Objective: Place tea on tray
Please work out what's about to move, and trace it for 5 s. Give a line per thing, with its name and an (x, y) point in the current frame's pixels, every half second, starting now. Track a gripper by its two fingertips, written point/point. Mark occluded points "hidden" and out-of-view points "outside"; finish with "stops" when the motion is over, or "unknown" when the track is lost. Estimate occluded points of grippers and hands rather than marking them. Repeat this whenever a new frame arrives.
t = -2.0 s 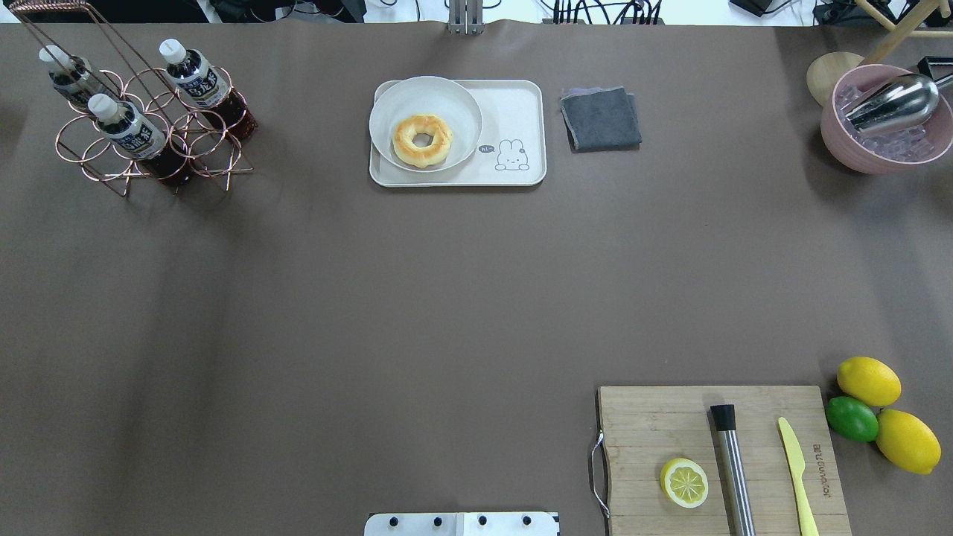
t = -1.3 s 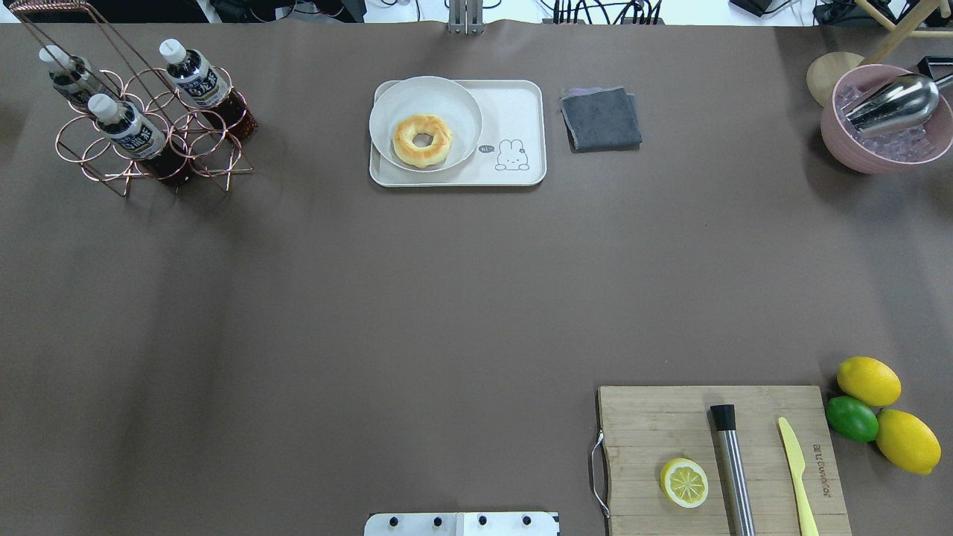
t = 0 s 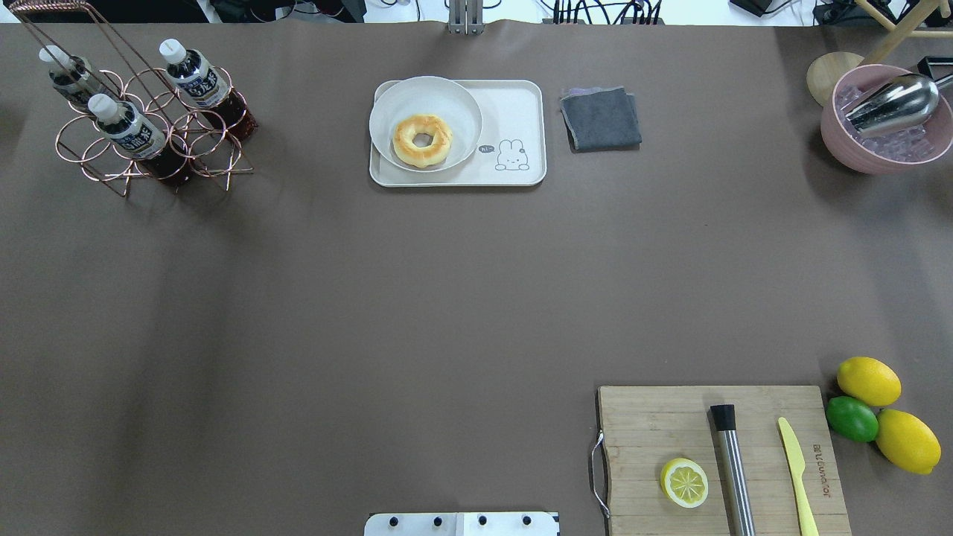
robot's left gripper: outside outside outside outside outside outside outside outside outside/(51, 137) (41, 120)/(109, 136) (68, 123)/(130, 140)

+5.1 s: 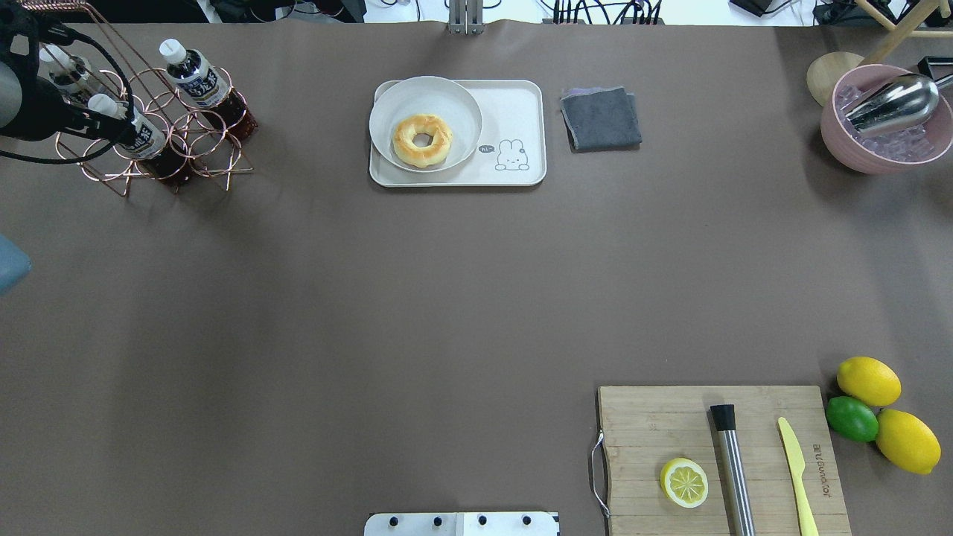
tea bottle with white cap: (140, 141) (140, 141) (140, 141) (140, 141) (136, 133) (115, 101) (90, 77) (165, 123) (241, 169) (378, 227) (432, 264)
robot's left gripper: (69, 123)/(131, 140) (66, 108)/(127, 122) (72, 102)/(128, 114) (82, 108)/(126, 117) (94, 104)/(116, 108) (66, 53)/(91, 56) outside/(29, 4) (31, 26)/(61, 27) (194, 129)/(223, 128) (344, 192)/(372, 190) (409, 233)/(435, 231)

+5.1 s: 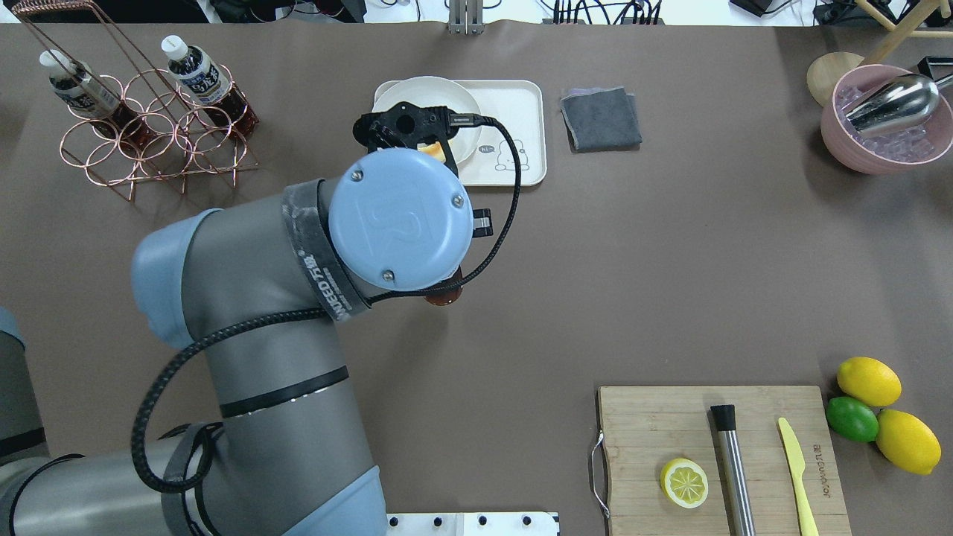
tea bottle with white cap: (438, 268) hidden hidden hidden hidden (456, 292) stops
robot's left gripper: (413, 238)/(439, 235) (426, 262)/(451, 259) (424, 264)/(449, 262) (429, 273)/(454, 271) (409, 272)/(477, 266) (391, 226)/(460, 218) (323, 167)/(390, 167) (214, 164)/(280, 165) (17, 141)/(91, 159) outside outside
robot's right gripper: outside outside outside outside outside outside outside outside (927, 144)/outside (714, 133)/(773, 129) (573, 167)/(642, 164)

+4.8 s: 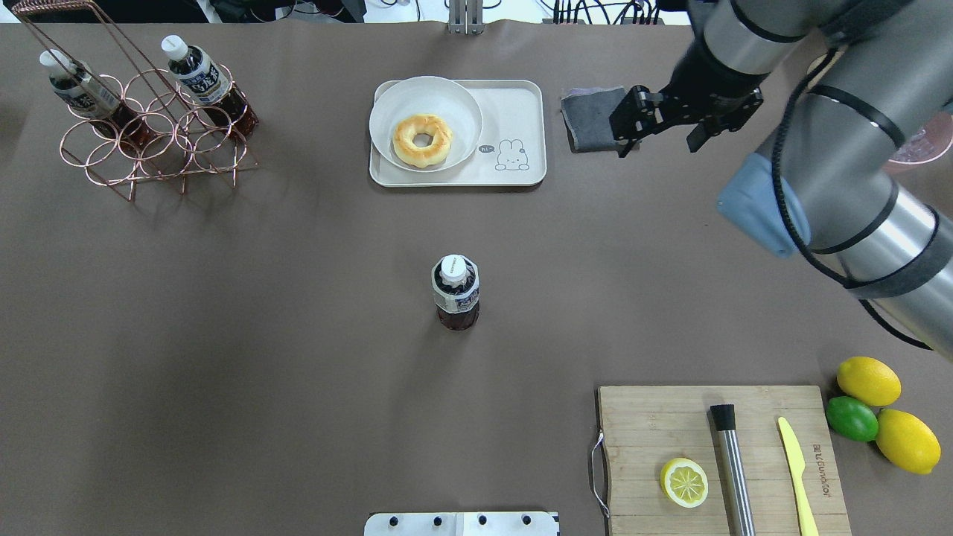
tea bottle with white cap: (456, 292) (456, 292) (456, 292) (456, 292) (456, 292) (456, 292) (455, 291) (455, 272) (474, 198) (502, 111) (518, 81)
robot's right gripper: (625, 153)/(689, 147) (506, 201)/(578, 204) (438, 256)/(511, 258) (418, 263)/(488, 263) (429, 264)/(477, 264) (435, 268)/(474, 268) (435, 272)/(469, 272) (437, 256)/(462, 256) (459, 172)/(486, 174) (492, 60)/(517, 60) (511, 32)/(534, 32)

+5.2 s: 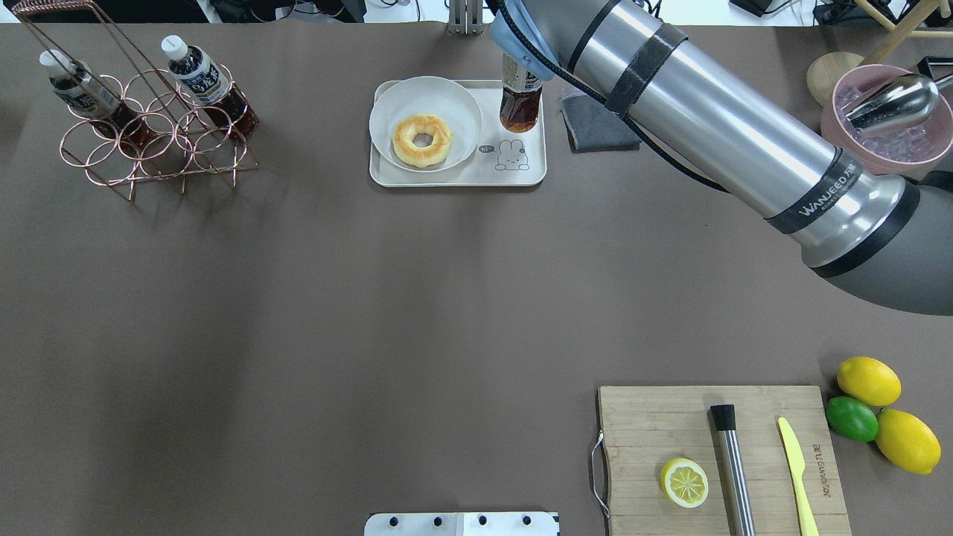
robot's right gripper: (512, 35)/(534, 35) (509, 46)/(531, 46) (503, 56)/(524, 55) (503, 59)/(529, 58) (488, 34)/(549, 35) (516, 33)/(586, 35) (664, 112)/(732, 98) (856, 149)/(919, 117) outside outside outside

